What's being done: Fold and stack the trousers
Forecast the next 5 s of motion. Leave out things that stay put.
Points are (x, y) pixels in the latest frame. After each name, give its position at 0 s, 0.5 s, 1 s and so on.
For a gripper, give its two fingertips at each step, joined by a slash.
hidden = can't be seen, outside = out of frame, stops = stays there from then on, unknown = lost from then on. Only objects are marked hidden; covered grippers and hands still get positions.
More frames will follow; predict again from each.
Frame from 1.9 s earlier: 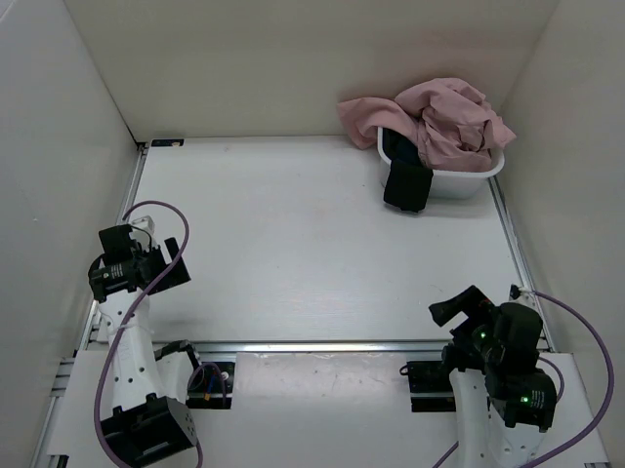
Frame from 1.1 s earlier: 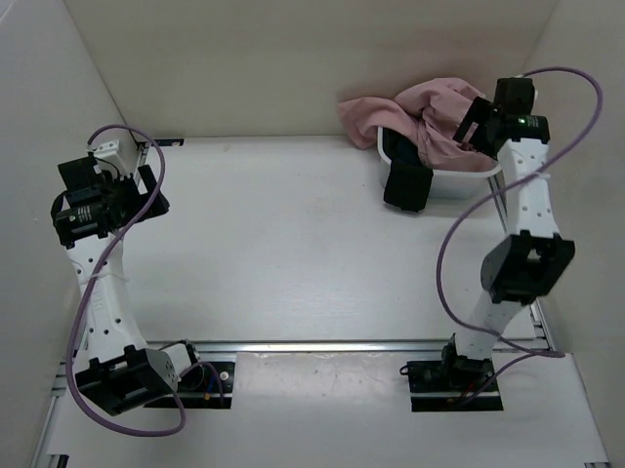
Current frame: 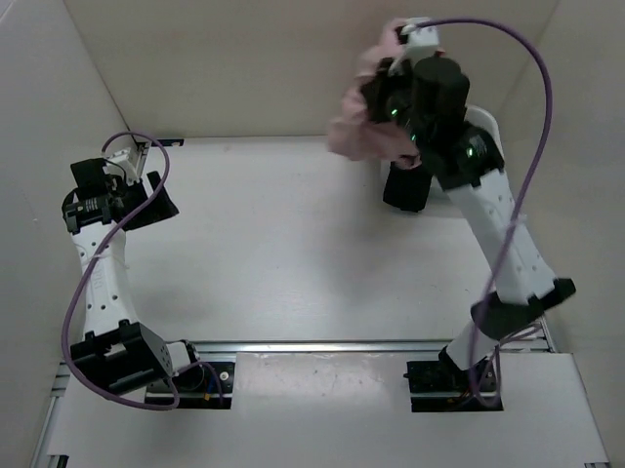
pink trousers: (385, 109) (326, 240) (316, 287) (316, 287) (318, 283) (343, 263) (338, 269) (334, 264) (339, 266) (340, 267) (333, 262)
robot's left gripper: (146, 219)/(176, 209) (137, 210)/(170, 201) (170, 224)/(196, 219) (249, 283)/(272, 291) (275, 311)/(277, 312) (226, 254)/(226, 254) (165, 213)/(165, 213) (176, 246)/(182, 246) (156, 227)/(188, 222) (168, 309)/(200, 307) (172, 290)/(172, 290)
robot's right gripper: (369, 87)/(369, 87) (329, 159)/(329, 159) (339, 237)/(373, 232) (317, 314)/(345, 298) (344, 300)/(344, 300) (434, 240)/(434, 240) (476, 201)/(476, 201) (456, 208)/(456, 208) (452, 218)/(485, 235) (424, 284)/(448, 306) (428, 294)/(428, 294)

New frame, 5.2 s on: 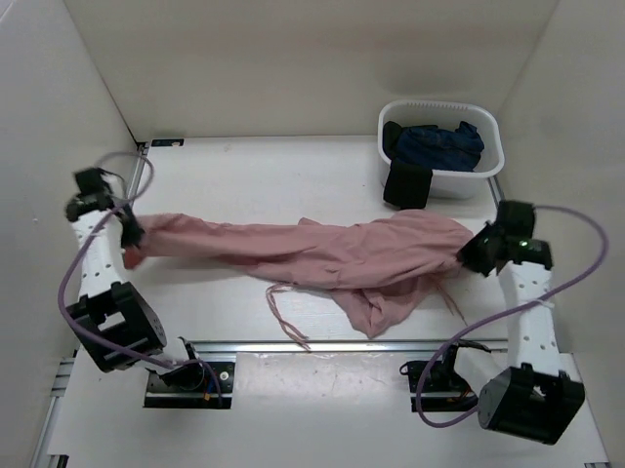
pink trousers: (330, 259) (325, 264) (324, 265) (322, 264) (338, 262) (326, 289) (322, 295) (322, 295) (327, 288) (339, 271) (327, 281)
robot's left gripper: (137, 245)/(137, 245) (128, 232)/(146, 223) (138, 280)/(166, 267) (146, 288)/(159, 281) (126, 277)/(126, 277) (122, 339)/(147, 326) (139, 209)/(173, 202) (297, 222)/(321, 233) (318, 234)/(318, 234) (220, 192)/(220, 192) (159, 254)/(159, 254)
robot's right gripper: (458, 260)/(458, 260) (477, 255)/(477, 255) (476, 260)/(476, 260) (465, 234)/(465, 234) (492, 228)/(492, 228) (525, 278)/(546, 318) (487, 249)/(514, 278) (457, 267)/(479, 293) (461, 284)/(462, 285) (477, 267)/(477, 267) (477, 272)/(477, 272)

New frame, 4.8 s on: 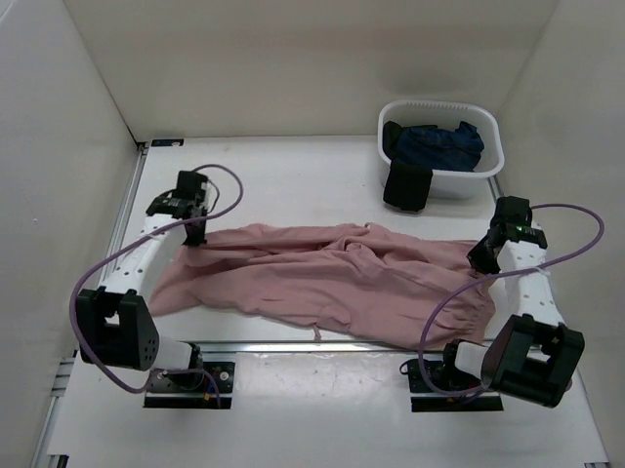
pink trousers: (340, 280) (309, 283) (305, 300) (305, 300) (305, 300) (305, 294) (286, 286) (288, 293) stops
robot's left gripper: (189, 243)/(189, 243) (143, 207)/(143, 207) (153, 288)/(168, 282) (119, 254)/(148, 239) (151, 301)/(155, 297) (131, 253)/(131, 253) (109, 268)/(109, 268) (127, 315)/(127, 315) (123, 311)/(123, 311) (121, 308)/(121, 308) (115, 291)/(115, 291)
robot's right gripper: (477, 268)/(477, 268) (467, 253)/(467, 253) (468, 278)/(470, 280) (473, 265)/(497, 287) (452, 255)/(475, 279) (461, 258)/(461, 258) (470, 252)/(476, 258) (479, 261)/(498, 292) (455, 272)/(466, 305) (461, 295)/(473, 329) (471, 302)/(471, 302)

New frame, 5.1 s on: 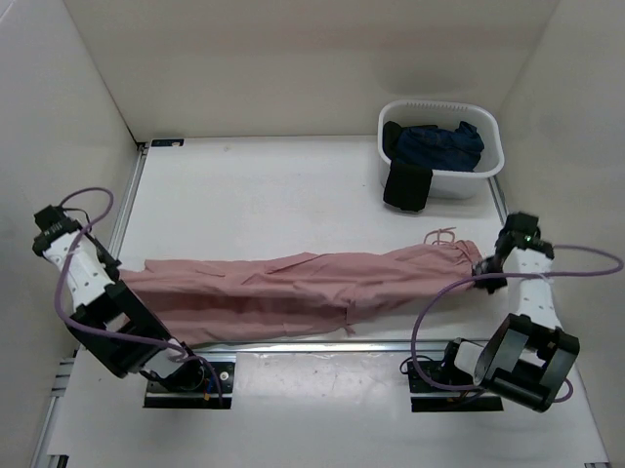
pink trousers: (287, 293) (319, 262) (305, 281) (307, 281) (303, 285) (301, 286) (301, 280) (301, 268) (303, 268) (301, 274) (275, 281)
robot's left gripper: (115, 282)/(115, 282) (116, 220)/(116, 220) (142, 308)/(142, 308) (134, 307)/(134, 307) (105, 330)/(127, 317) (139, 317)/(163, 311) (140, 320)/(156, 320) (140, 292)/(156, 289) (145, 301)/(161, 299) (151, 303)/(168, 301) (162, 298)/(180, 298)
robot's right gripper: (477, 285)/(477, 285) (469, 193)/(469, 193) (467, 254)/(467, 254) (477, 247)/(477, 247) (465, 241)/(481, 261) (461, 238)/(487, 253) (446, 257)/(446, 257) (448, 242)/(472, 267) (454, 254)/(460, 264) (476, 251)/(476, 251) (346, 251)/(346, 251)

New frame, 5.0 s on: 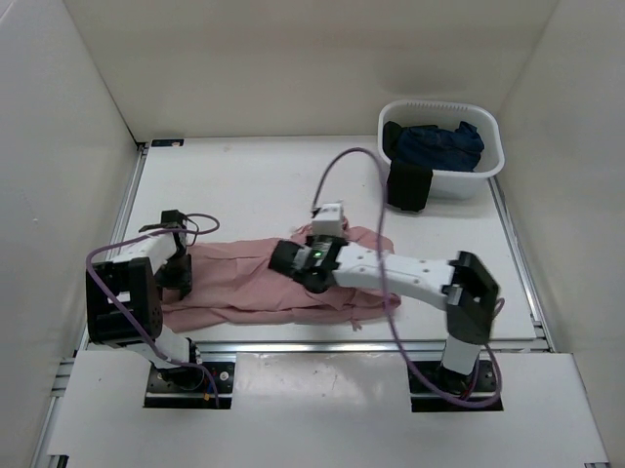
pink trousers: (275, 281) (263, 285) (258, 290) (258, 291) (258, 292) (258, 291) (275, 286) (365, 255) (312, 249) stops
robot's left gripper: (162, 298)/(180, 298) (162, 297)/(180, 297) (162, 298)/(179, 298) (160, 291)/(178, 291) (156, 292)/(176, 292) (154, 294)/(174, 293) (149, 285)/(172, 283) (149, 276)/(172, 274) (155, 281)/(177, 279) (163, 287)/(187, 284) (232, 211)/(257, 214)
robot's right gripper: (338, 253)/(338, 253) (307, 278)/(307, 278) (248, 294)/(274, 273) (307, 265)/(307, 265) (319, 264)/(354, 262) (346, 291)/(372, 302) (388, 285)/(388, 285) (395, 219)/(397, 219) (300, 232)/(304, 231) (235, 281)/(257, 264) (347, 252)/(379, 253)

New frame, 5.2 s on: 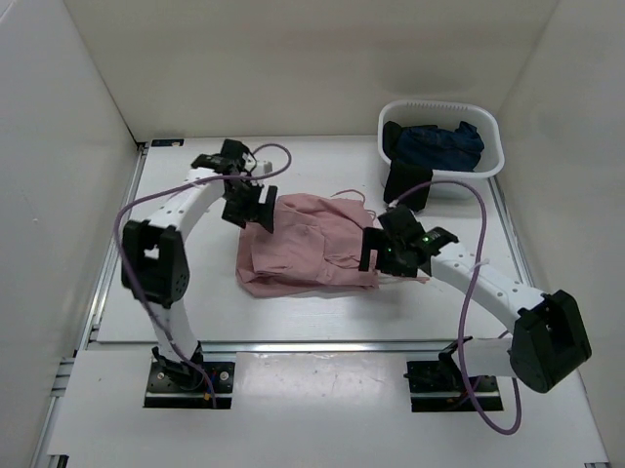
pink trousers: (309, 247) (306, 247) (298, 253) (290, 262) (289, 263) (290, 264) (289, 259) stops
robot's left gripper: (246, 227)/(272, 230) (266, 249)/(266, 249) (250, 275)/(251, 275) (235, 270)/(239, 271) (216, 262)/(241, 263) (234, 298)/(235, 298) (227, 294)/(236, 295) (207, 259)/(234, 256) (98, 231)/(135, 218) (78, 243)/(115, 226) (77, 243)/(115, 227)
robot's right gripper: (361, 267)/(392, 272) (352, 280)/(366, 285) (353, 277)/(353, 277) (343, 290)/(362, 288) (338, 229)/(358, 231) (344, 226)/(344, 226) (342, 208)/(347, 212) (348, 195)/(375, 204) (398, 218)/(434, 227) (451, 241)/(492, 252) (454, 242)/(496, 253)

